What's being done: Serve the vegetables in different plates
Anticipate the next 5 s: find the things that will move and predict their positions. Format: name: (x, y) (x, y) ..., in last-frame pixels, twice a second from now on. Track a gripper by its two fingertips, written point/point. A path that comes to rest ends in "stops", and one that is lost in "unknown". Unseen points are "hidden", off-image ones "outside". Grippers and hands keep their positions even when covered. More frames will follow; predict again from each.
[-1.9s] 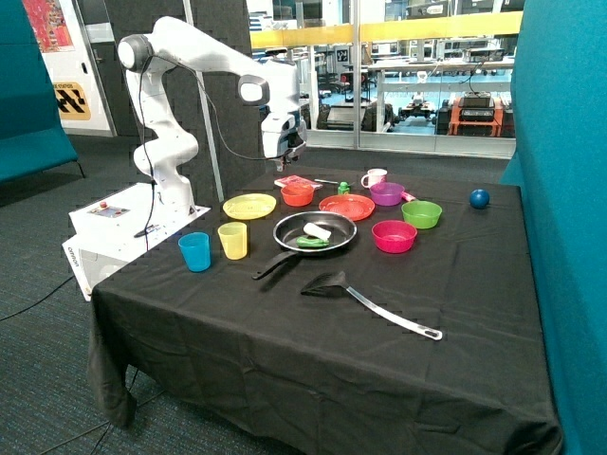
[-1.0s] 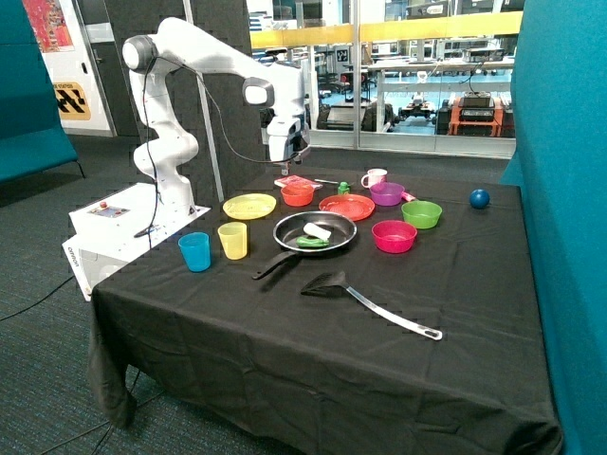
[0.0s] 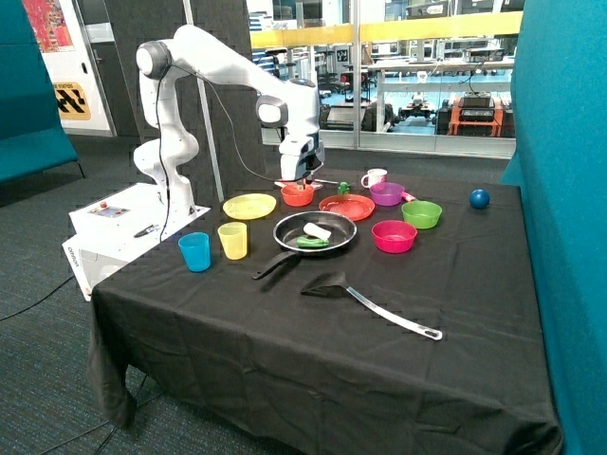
gripper: (303, 190)/(309, 186) (309, 198)/(315, 193) (309, 207)/(320, 199) (307, 212)/(319, 202) (304, 221)/(317, 211) (305, 228)/(317, 219) (305, 231)/(315, 222) (306, 233)/(317, 223) stops

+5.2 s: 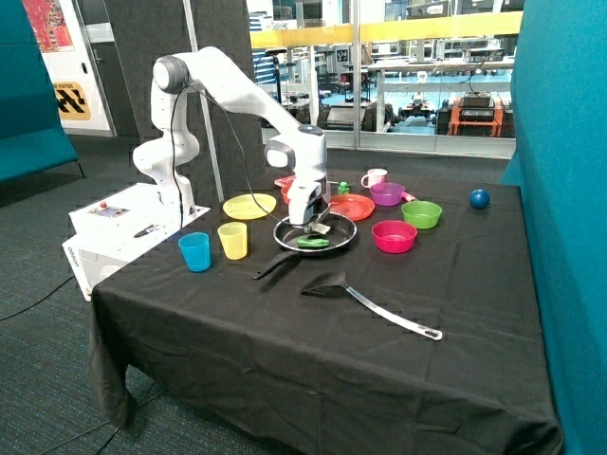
white toy vegetable: (317, 227) (320, 209) (329, 198) (340, 197) (346, 196) (346, 199) (344, 206) stops
gripper: (309, 232)/(316, 225) (314, 212)/(318, 207) (325, 202)/(327, 197) (338, 202)/(340, 197) (344, 199)/(345, 194) (344, 200)/(345, 195) (342, 202)/(344, 193) (334, 194)/(336, 185) (323, 190)/(325, 183) (311, 190)/(313, 187) (304, 199)/(307, 195)

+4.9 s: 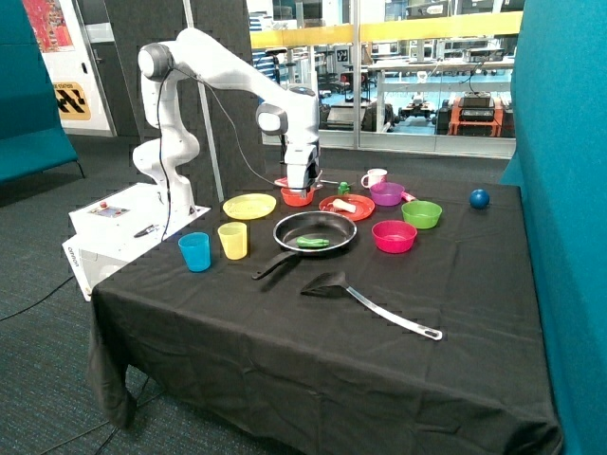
gripper: (305, 196)/(308, 192) (303, 208)/(307, 202) (303, 218)/(308, 213) (302, 226)/(307, 221) (300, 233)/(307, 227) (300, 238)/(307, 230) (300, 242)/(307, 234) (303, 244)/(309, 236) (305, 246)/(311, 238) stops

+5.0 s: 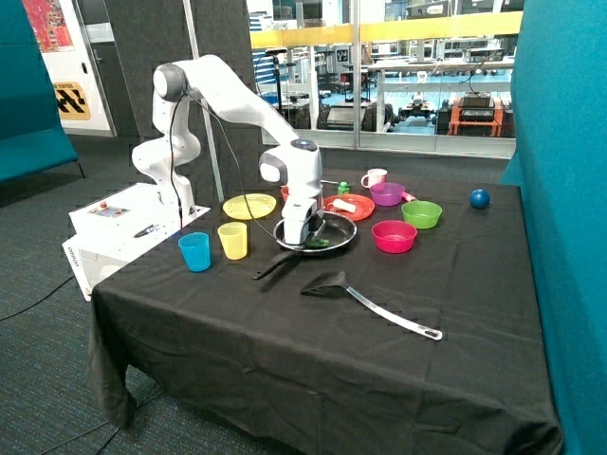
green toy vegetable: (312, 243) (311, 240) (310, 237) (310, 213) (302, 194) (286, 181) (271, 181) (263, 189) (255, 198) (250, 203) (249, 204)
gripper: (304, 249)/(309, 242) (301, 247)/(305, 243) (300, 242)/(303, 238) (302, 219)/(304, 215) (294, 200)/(296, 197) (279, 187)/(280, 184) (263, 187)/(264, 184) (248, 195)/(250, 193) (244, 205)/(246, 202) stops

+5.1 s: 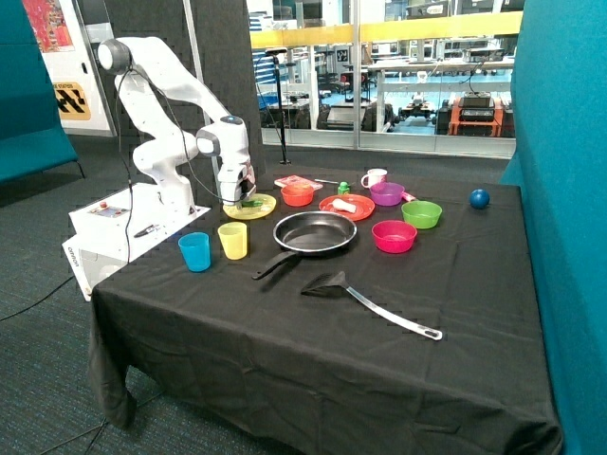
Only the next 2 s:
gripper: (241, 210)/(244, 206) (242, 208)/(244, 205) (246, 201)/(248, 198) (250, 197)/(253, 192) (249, 198)/(255, 191)

